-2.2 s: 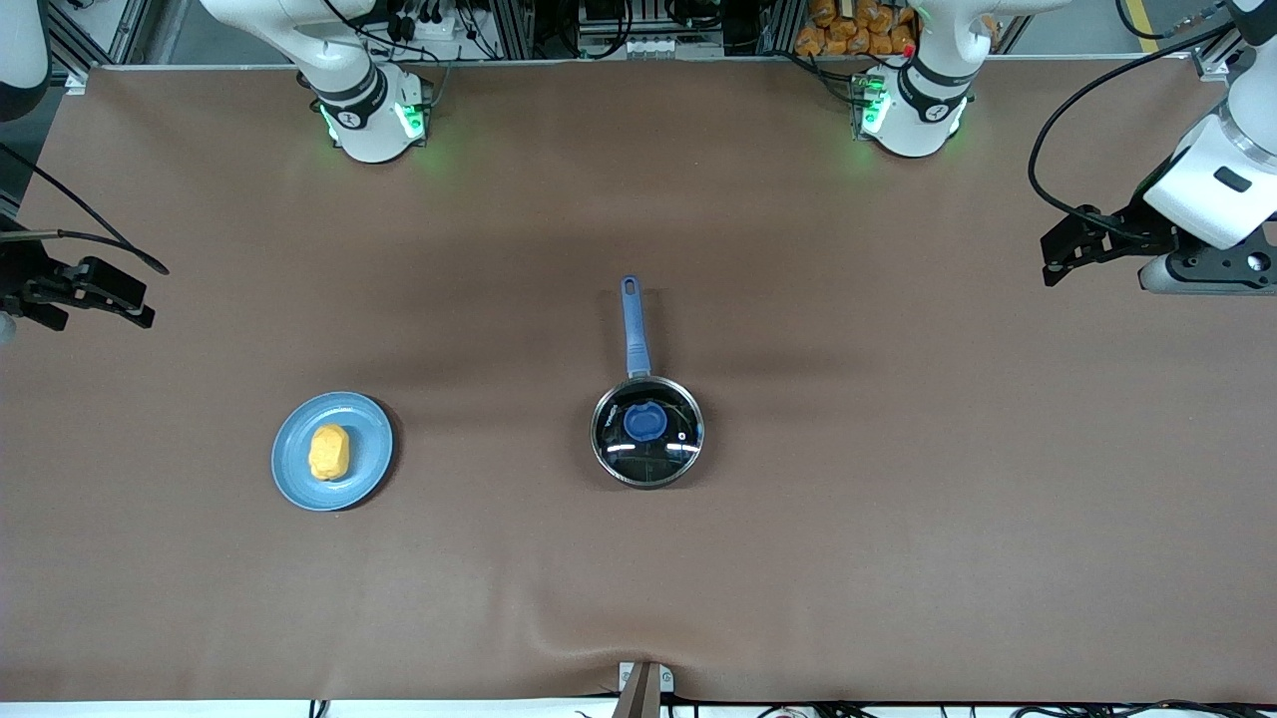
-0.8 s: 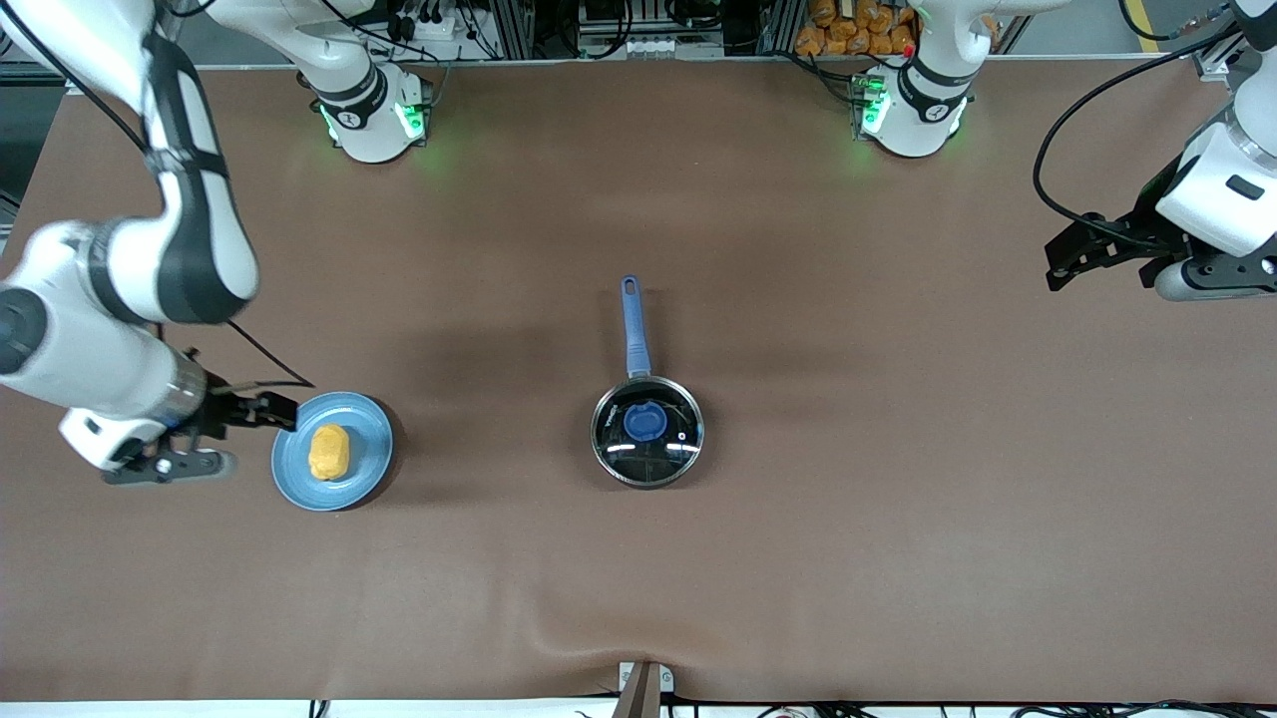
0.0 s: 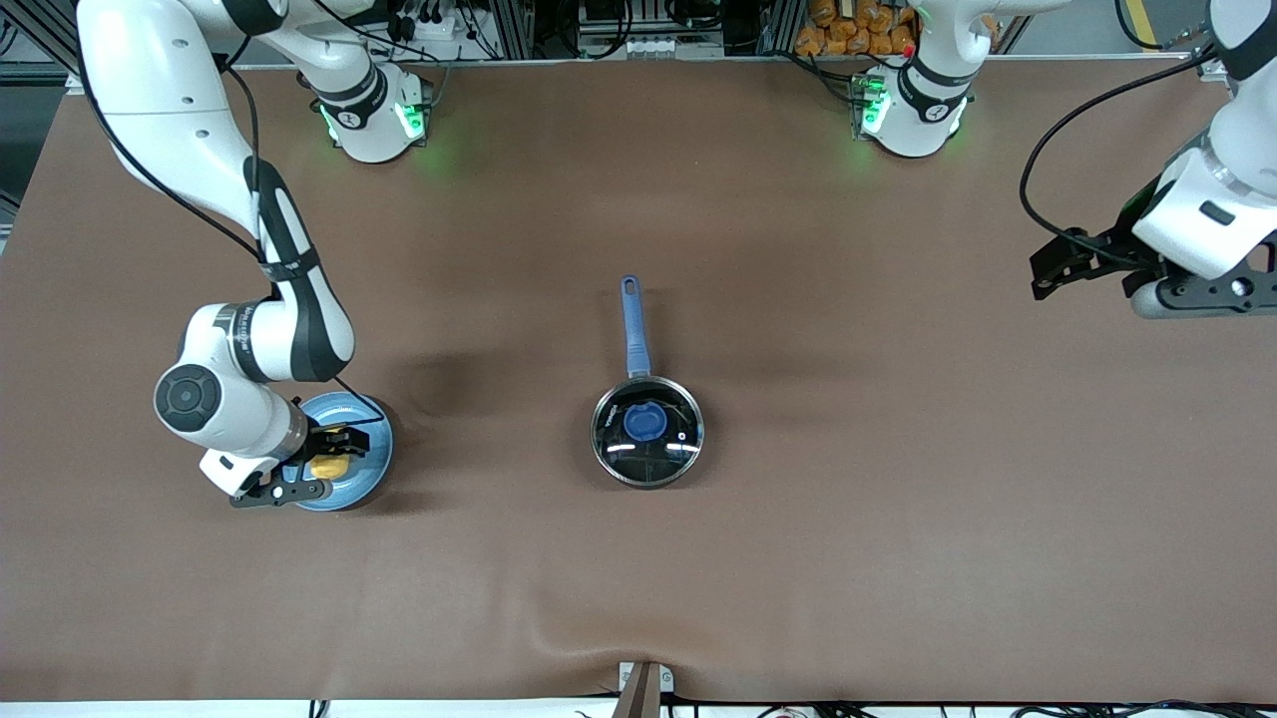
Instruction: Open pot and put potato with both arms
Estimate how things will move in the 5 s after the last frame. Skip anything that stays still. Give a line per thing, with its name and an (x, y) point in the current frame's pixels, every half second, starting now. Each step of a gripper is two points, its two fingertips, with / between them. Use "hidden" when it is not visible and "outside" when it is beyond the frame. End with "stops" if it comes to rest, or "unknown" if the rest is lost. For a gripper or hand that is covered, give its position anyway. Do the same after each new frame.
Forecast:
yellow potato: (329, 453) (329, 453) (330, 454) (341, 461) (375, 464) (412, 463) (452, 451) (485, 441) (501, 439) (554, 430) (612, 429)
glass lid with blue knob: (646, 431) (646, 431) (646, 431) (646, 431) (646, 431) (646, 431) (646, 431) (648, 431) (672, 433) (740, 431) (845, 425)
robot's left gripper: (1040, 292)/(1123, 289) (933, 323)/(1008, 316) (785, 355)/(853, 348) (683, 388)/(745, 377) (637, 408)/(696, 399) (620, 428)/(677, 420) (620, 433)/(676, 424) (620, 433)/(664, 426) (633, 436)/(669, 428) (712, 433)/(752, 425) (835, 429)/(872, 425)
robot's right gripper: (304, 459)/(359, 451) (296, 461)/(349, 454) (313, 461)/(344, 458) (322, 474)/(354, 470) (354, 476)/(387, 474) (395, 467)/(428, 467) (439, 453)/(473, 457) (469, 445)/(504, 449) (473, 445)/(507, 452) (549, 433)/(583, 437) (598, 437)/(633, 436)

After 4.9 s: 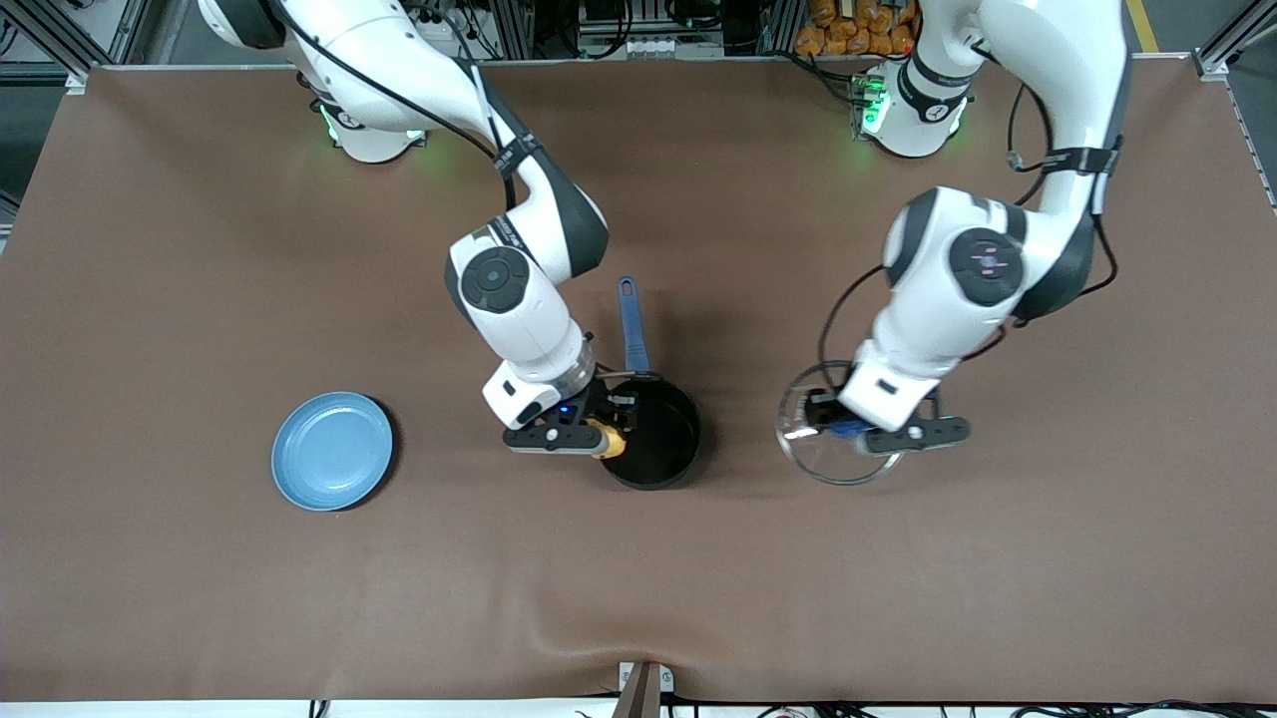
yellow potato: (609, 429) (626, 431) (643, 434) (654, 436) stops
glass lid with blue knob: (840, 425) (863, 423) (887, 422) stops
robot's left gripper: (814, 428)/(853, 423) (870, 415)/(905, 414) (888, 419)/(921, 419) (878, 419)/(916, 419) (873, 424)/(926, 425) (925, 375)/(987, 378) (996, 311)/(1074, 316) (1047, 277)/(1133, 279) (1050, 291)/(1133, 286) (1054, 285)/(1136, 280) (1071, 280)/(1154, 274)
robot's right gripper: (590, 435)/(625, 435) (624, 437)/(657, 434) (635, 437)/(667, 433) (639, 441)/(671, 436) (639, 443)/(672, 439) (623, 450)/(677, 443) (554, 452)/(614, 451) (371, 446)/(440, 452) (212, 413)/(287, 420) (108, 377)/(183, 381) (83, 345)/(157, 349)

